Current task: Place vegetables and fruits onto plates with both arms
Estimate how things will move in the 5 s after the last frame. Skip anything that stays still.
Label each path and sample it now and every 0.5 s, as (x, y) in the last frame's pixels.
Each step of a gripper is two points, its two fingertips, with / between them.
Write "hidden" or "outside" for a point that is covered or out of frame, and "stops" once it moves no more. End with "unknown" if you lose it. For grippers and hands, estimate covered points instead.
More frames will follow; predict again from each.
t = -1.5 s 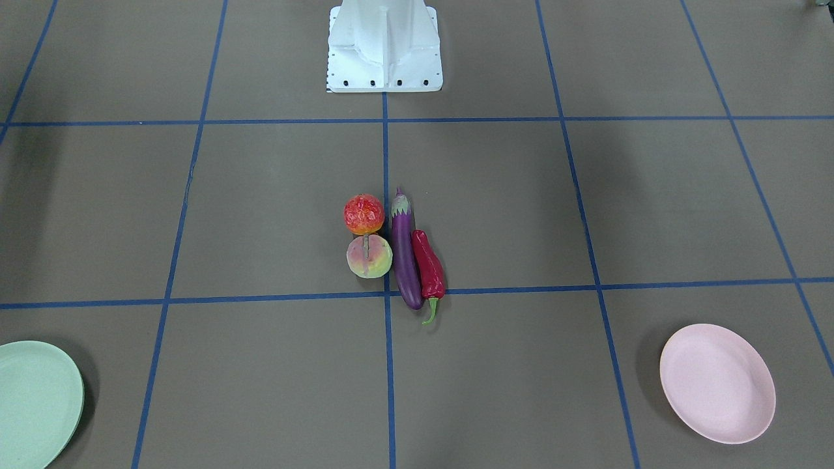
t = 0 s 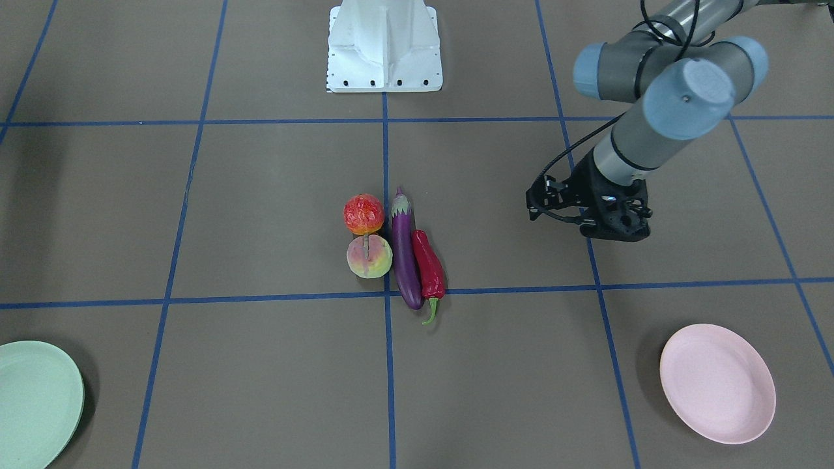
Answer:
red chili pepper: (429, 271) (429, 271) (429, 271) (434, 272) (437, 273) (438, 273) (440, 276) (453, 283) (491, 300) (534, 320) (656, 368)
robot's left gripper: (582, 222)/(534, 217) (492, 238)/(446, 236) (464, 254)/(423, 254) (457, 258)/(426, 258) (453, 259)/(422, 259) (450, 267)/(420, 267) (441, 269)/(427, 269) (448, 278)/(434, 279) (471, 292)/(456, 293) (528, 310)/(513, 313) (643, 353)/(629, 358)
robot's right gripper: outside outside outside outside outside outside outside outside (105, 223)/(50, 231) (223, 228)/(166, 234) (293, 246)/(239, 249)

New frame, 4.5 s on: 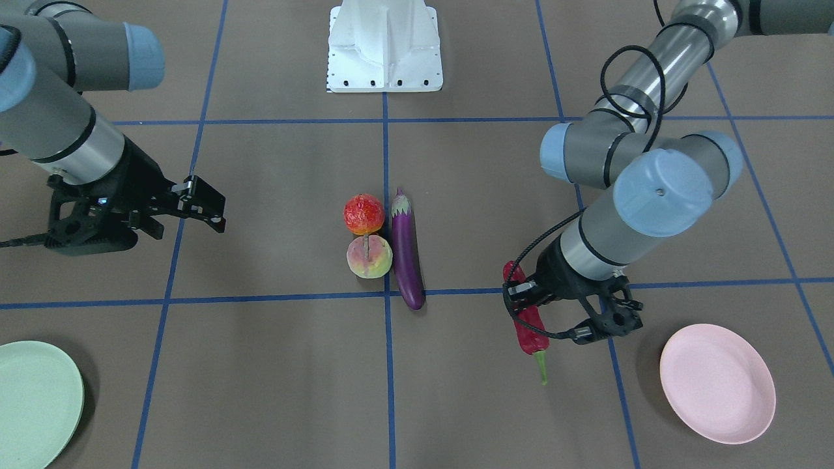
red chili pepper: (526, 317) (648, 365) (714, 389) (727, 392) (736, 393) stops
robot's left gripper: (522, 308)/(507, 311) (634, 350)/(620, 355) (750, 389)/(734, 395) (760, 395)/(744, 400) (740, 383)/(723, 387) (751, 374)/(711, 383) (764, 374)/(708, 385) stops
robot's right gripper: (218, 227)/(161, 234) (289, 244)/(234, 248) (333, 255)/(281, 257) (352, 257)/(301, 258) (357, 258)/(307, 259) (371, 257)/(321, 259) (387, 257)/(338, 260) (394, 251)/(346, 255) stops

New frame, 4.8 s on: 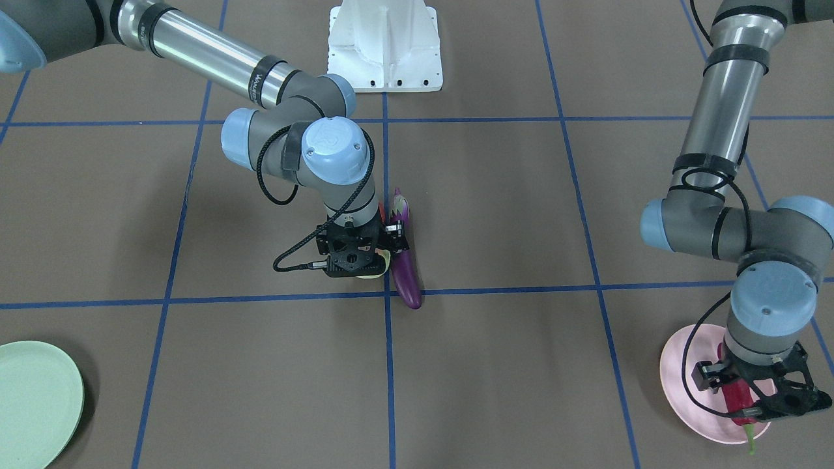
purple eggplant: (405, 253) (405, 253) (407, 253) (407, 253) (407, 253) (407, 253) (407, 253) (407, 253) (407, 253) (407, 256) (419, 270)
yellow-pink peach: (369, 257) (369, 257) (370, 257) (372, 260) (351, 274) (271, 308) (192, 342) (128, 349) (73, 356) (53, 358) (27, 363)
robot's left gripper: (769, 376)/(713, 388) (769, 376)/(713, 388) (768, 376)/(712, 388) (729, 372)/(674, 383) (624, 342)/(572, 355) (493, 296)/(443, 306) (439, 265)/(391, 270) (425, 256)/(379, 258) (420, 254)/(380, 257) (407, 254)/(386, 256) (421, 270)/(402, 273)
robot's right gripper: (394, 257)/(347, 260) (393, 258)/(346, 261) (392, 259)/(347, 261) (397, 260)/(355, 264) (387, 270)/(341, 273) (318, 311)/(266, 312) (221, 337)/(165, 343) (142, 347)/(84, 356) (103, 350)/(42, 361) (88, 350)/(27, 362) (55, 355)/outside

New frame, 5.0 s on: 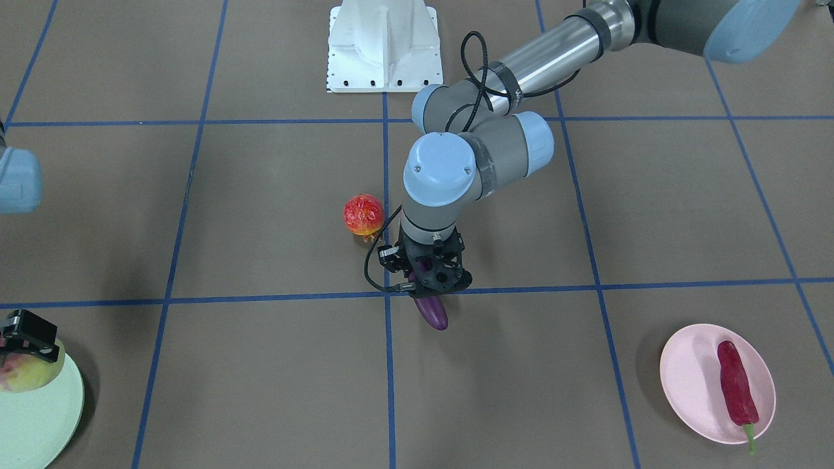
purple eggplant: (421, 272) (527, 297) (633, 322) (738, 347) (741, 362) (736, 371) (723, 376) (714, 375) (707, 371) stops
yellow-pink peach: (25, 363) (30, 370) (34, 377) (39, 383) stops
robot's left gripper: (424, 271)/(405, 275) (506, 313)/(484, 317) (668, 341)/(644, 343) (739, 343)/(714, 344) (751, 359)/(727, 360) (729, 368)/(706, 368) (724, 370)/(700, 370) (748, 373)/(694, 371) (768, 382)/(707, 380) stops
robot's right gripper: (54, 356)/outside (40, 363)/outside (47, 375)/outside (67, 376)/(6, 391) (85, 372)/(18, 390) (133, 329)/(70, 340) (203, 288)/(146, 295) (268, 250)/(214, 256) (326, 225)/(276, 227) (371, 217)/(323, 216) (385, 213)/(339, 212)

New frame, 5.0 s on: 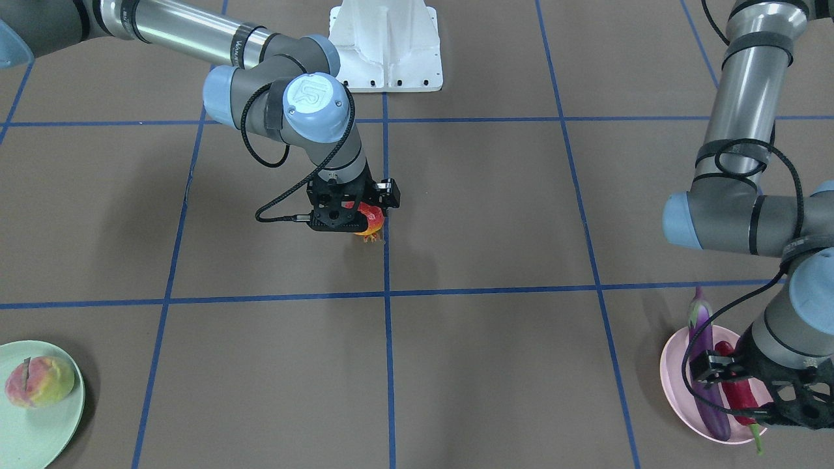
red pomegranate: (364, 215) (364, 216) (359, 220) (316, 240) (273, 261) (207, 289) (29, 357) hidden hidden hidden hidden
robot's left gripper: (769, 387)/(706, 384) (769, 386)/(706, 383) (768, 385)/(705, 383) (768, 386)/(704, 383) (754, 385)/(690, 380) (742, 351)/(682, 344) (747, 352)/(687, 344) stops
robot's right gripper: (385, 213)/(339, 212) (385, 214)/(340, 212) (386, 215)/(341, 214) (388, 215)/(350, 215) (359, 228)/(316, 227) (243, 280)/(195, 281) (61, 343)/(3, 352) outside outside outside outside

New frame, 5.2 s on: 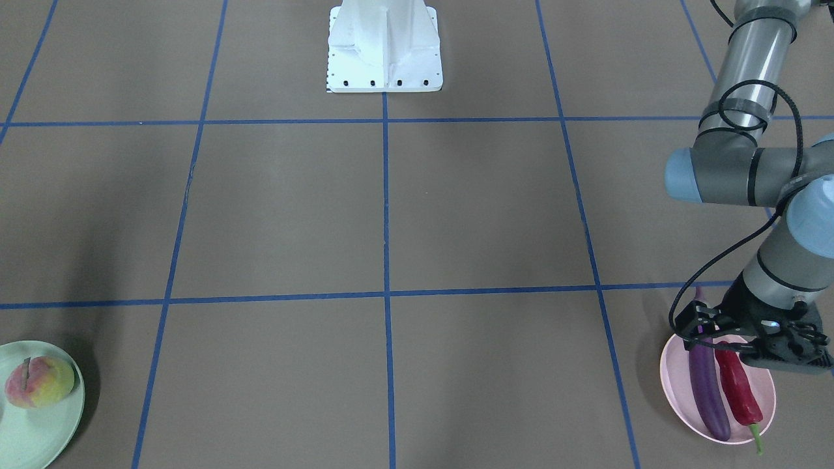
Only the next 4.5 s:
robot's left gripper: (749, 353)/(688, 345) (761, 345)/(699, 330) (804, 293)/(745, 275) outside/(821, 234) outside outside outside outside outside outside

